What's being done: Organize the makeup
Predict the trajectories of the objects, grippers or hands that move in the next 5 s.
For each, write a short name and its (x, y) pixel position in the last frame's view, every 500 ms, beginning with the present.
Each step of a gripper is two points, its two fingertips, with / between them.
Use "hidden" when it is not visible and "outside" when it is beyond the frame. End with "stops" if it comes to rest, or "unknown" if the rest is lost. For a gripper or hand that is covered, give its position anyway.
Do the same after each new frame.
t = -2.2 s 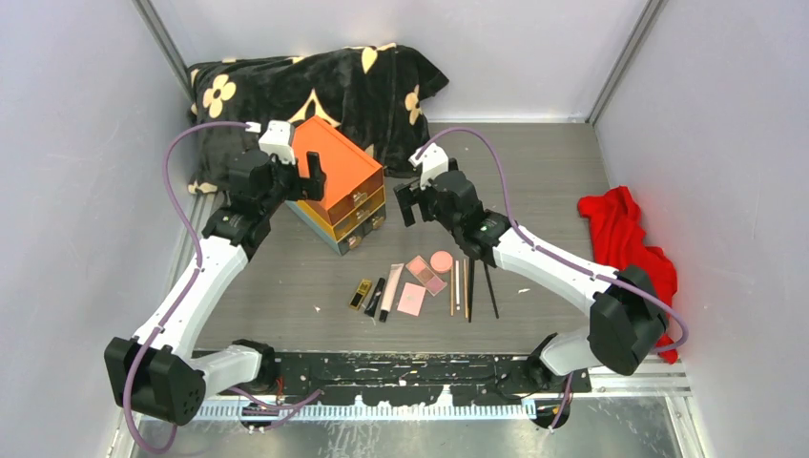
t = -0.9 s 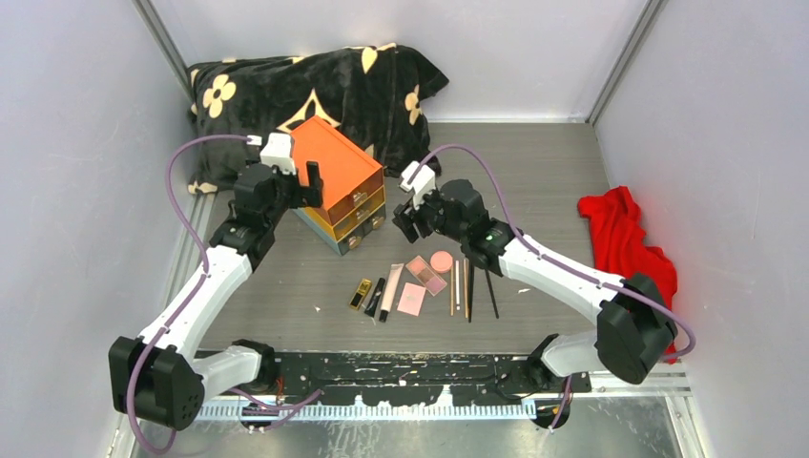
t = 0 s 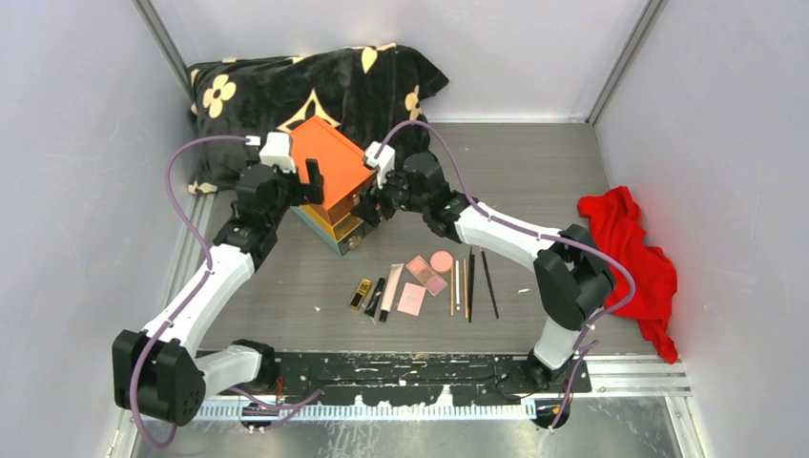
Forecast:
clear drawer with gold handle: (346, 195) (346, 195) (346, 195) (346, 195) (346, 195) (349, 197) (358, 205) (366, 211) stops
robot's left gripper: (284, 174)/(320, 177) (286, 173)/(322, 175) (285, 173)/(321, 174) (285, 172)/(321, 174) (284, 172)/(320, 172) (281, 166)/(316, 164) (281, 163)/(315, 158) stops
robot's right gripper: (351, 211)/(364, 192) (346, 211)/(363, 195) (349, 204)/(369, 189) (351, 203)/(370, 189) (352, 203)/(365, 192) (359, 207)/(372, 197) (370, 216)/(383, 205) (382, 226)/(395, 215) (389, 238)/(408, 222) (412, 232)/(444, 214) (442, 248)/(477, 236)

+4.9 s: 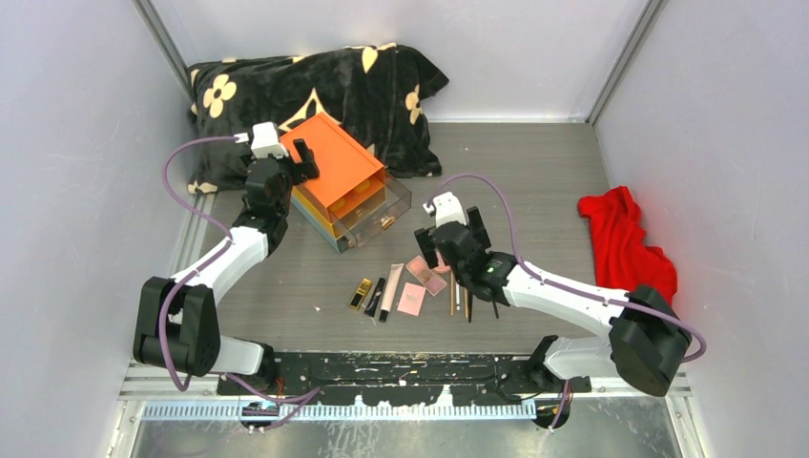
round pink compact: (441, 261) (441, 261) (441, 261) (441, 261) (441, 261) hidden hidden hidden hidden hidden (375, 204)
robot's right gripper: (434, 243)/(469, 229) (449, 254)/(479, 248) (454, 257)/(484, 253) (434, 259)/(461, 252) (431, 261)/(455, 254) (434, 260)/(454, 254) (440, 252)/(461, 247) (421, 178)/(444, 172) (391, 171)/(413, 163) (368, 193)/(388, 182) (364, 201)/(385, 188)

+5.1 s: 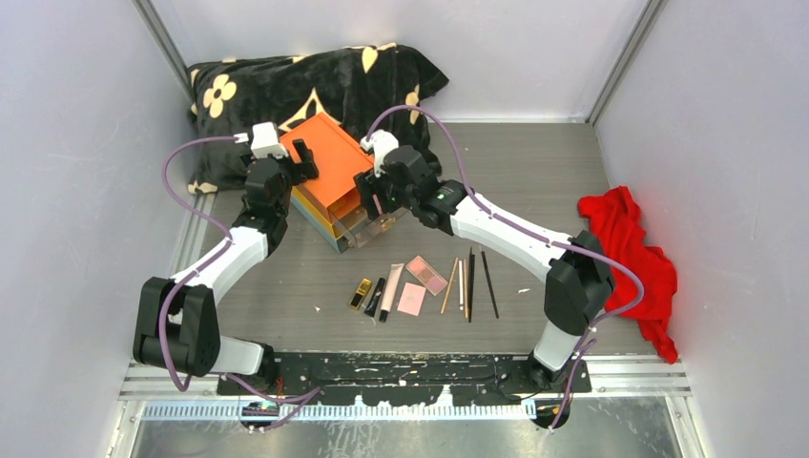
rectangular pink blush palette: (426, 275) (426, 275) (426, 275) (426, 275) (427, 275) (428, 275) (431, 275) (437, 275) (443, 275) hidden hidden
robot's right gripper: (363, 202)/(387, 187) (383, 195)/(409, 178) (420, 228)/(447, 212) (422, 279)/(445, 266) (415, 282)/(438, 269) (418, 276)/(442, 265) (421, 274)/(445, 264) (422, 271)/(438, 265) (436, 268)/(454, 263) (432, 245)/(450, 241) (435, 252)/(453, 247)

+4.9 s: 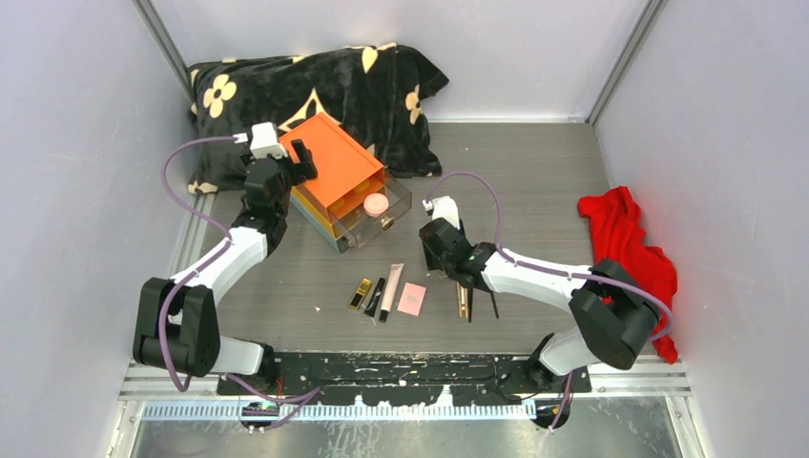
rectangular pink blush palette: hidden hidden (454, 256) (454, 256) (453, 255) (452, 245) (450, 223) (434, 183) (405, 172) (389, 187) (387, 191)
robot's right gripper: (434, 252)/(452, 248) (451, 254)/(468, 251) (448, 250)/(470, 247) (442, 247)/(470, 244) (449, 244)/(468, 242) (451, 243)/(469, 242) (450, 228)/(468, 225) (423, 150)/(444, 147) (380, 169)/(398, 162) (372, 181)/(390, 173) (364, 183)/(382, 174)

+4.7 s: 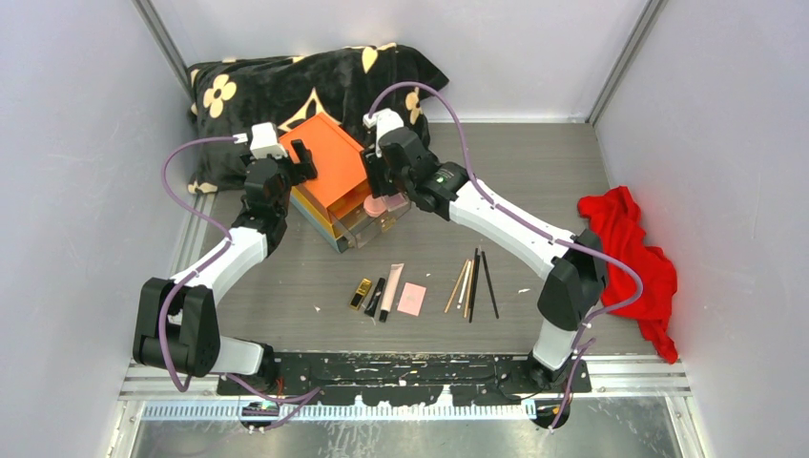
rectangular pink blush palette: (389, 190) (384, 192) (380, 196) (374, 205) (370, 198) (368, 206) (366, 214) stops
robot's right gripper: (370, 181)/(388, 173) (362, 188)/(380, 178) (356, 190)/(371, 177) (354, 210)/(360, 191) (348, 202)/(350, 183) (350, 213)/(349, 194) (354, 226)/(355, 202) (356, 219)/(361, 190) (360, 174)/(378, 142) (408, 209)/(433, 183) (416, 303)/(436, 277)

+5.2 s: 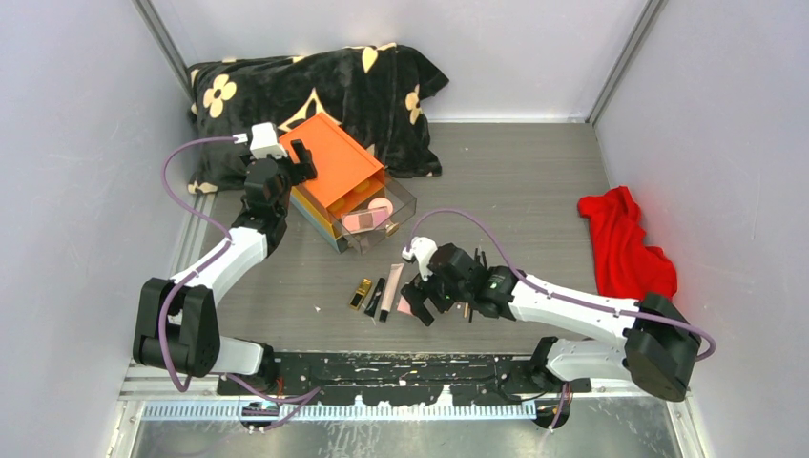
square pink compact: (411, 299) (411, 299) (411, 299) (410, 301) (409, 303) (408, 304) (408, 305) (407, 309) (399, 328) stops
robot's right gripper: (413, 310)/(435, 283) (407, 316)/(427, 288) (403, 306)/(422, 277) (397, 313)/(414, 284) (395, 312)/(412, 287) (396, 313)/(416, 289) (404, 319)/(425, 293) (406, 317)/(423, 295) (413, 309)/(416, 305) (412, 299)/(434, 275) (423, 280)/(453, 257)

